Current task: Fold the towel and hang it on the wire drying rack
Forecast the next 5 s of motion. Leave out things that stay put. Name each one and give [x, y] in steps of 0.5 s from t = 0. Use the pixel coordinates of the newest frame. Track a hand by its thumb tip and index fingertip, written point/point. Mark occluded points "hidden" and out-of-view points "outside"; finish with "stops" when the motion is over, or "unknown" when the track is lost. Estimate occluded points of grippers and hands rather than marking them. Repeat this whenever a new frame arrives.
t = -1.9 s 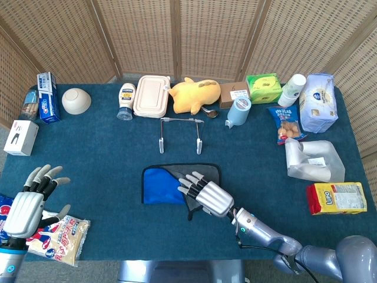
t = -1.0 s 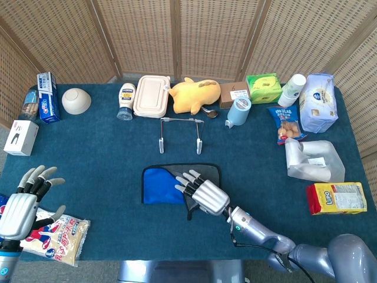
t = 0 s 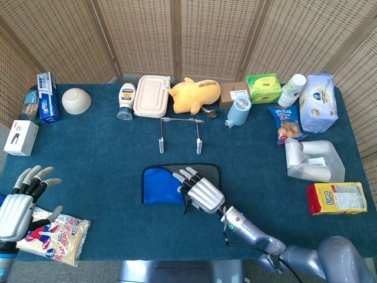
left robot hand: [61, 206]/[61, 180] [61, 206]/[61, 180] [62, 205]/[61, 179] [62, 205]/[62, 179] [61, 206]/[61, 180] [59, 208]/[58, 181] [57, 209]/[56, 182] [57, 209]/[56, 183] [61, 209]/[61, 183] [71, 208]/[76, 184] [85, 197]/[94, 178]
right robot hand: [186, 202]/[178, 190] [186, 200]/[182, 193] [188, 200]/[184, 194] [195, 197]/[190, 189] [197, 190]/[194, 183] [200, 182]/[198, 177] [203, 177]/[199, 171] [204, 173]/[197, 162] [206, 176]/[196, 156] [218, 179]/[209, 156] [240, 183]/[232, 157]

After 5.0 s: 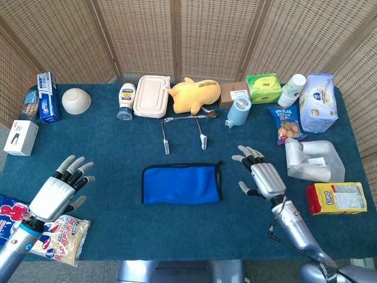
left robot hand: [85, 197]/[94, 178] [94, 193]/[108, 174] [106, 190]/[122, 172] [121, 187]/[138, 171] [134, 187]/[150, 173] [141, 186]/[157, 173] [144, 185]/[160, 173] [146, 184]/[163, 172] [148, 184]/[162, 175] [147, 184]/[158, 176] [147, 184]/[157, 177]
right robot hand: [240, 183]/[232, 157] [257, 187]/[252, 160] [269, 190]/[266, 162] [274, 191]/[273, 163] [280, 191]/[280, 162] [283, 192]/[285, 162] [284, 192]/[286, 163] [286, 193]/[288, 163] stops

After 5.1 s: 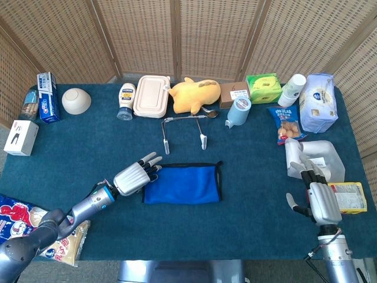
blue and gray towel: [182, 184] [183, 184] [183, 184] [183, 184] [183, 183] [183, 184] [182, 184] [180, 182] [167, 172] [156, 146] [171, 135]
left robot hand: [147, 184]/[157, 177] [153, 186]/[163, 180] [150, 183]/[160, 178] [150, 183]/[158, 178] [150, 182]/[170, 167] [151, 183]/[168, 172] [153, 182]/[164, 175] [150, 178]/[162, 174] [145, 162]/[157, 161] [147, 132]/[157, 131] [158, 114]/[168, 113]
right robot hand: [288, 194]/[291, 163] [290, 193]/[294, 163] [292, 193]/[296, 162] [293, 193]/[297, 162] [293, 193]/[297, 162] [294, 194]/[299, 163] [296, 194]/[301, 163] [297, 194]/[302, 163] [295, 195]/[301, 164] [296, 197]/[302, 166] [300, 198]/[307, 169]

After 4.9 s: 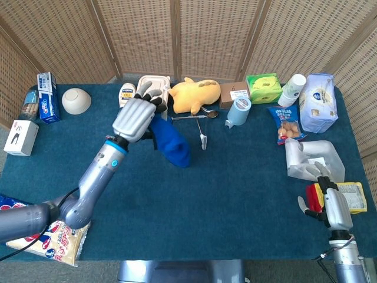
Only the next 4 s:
blue and gray towel: [167, 139] [186, 121] [186, 116] [187, 118] [188, 126] stops
left robot hand: [156, 119]/[165, 118] [170, 98]/[178, 93] [166, 97]/[173, 86] [171, 106]/[181, 67] [173, 104]/[178, 60] [170, 116]/[166, 73] [117, 158]/[112, 115] [70, 197]/[64, 157] [39, 228]/[29, 193]
right robot hand: [299, 198]/[306, 168] [303, 200]/[310, 170] [304, 201]/[312, 172] [306, 202]/[315, 172] [306, 202]/[315, 172] [309, 199]/[317, 169] [307, 194]/[313, 164] [306, 193]/[310, 163] [303, 195]/[305, 166]

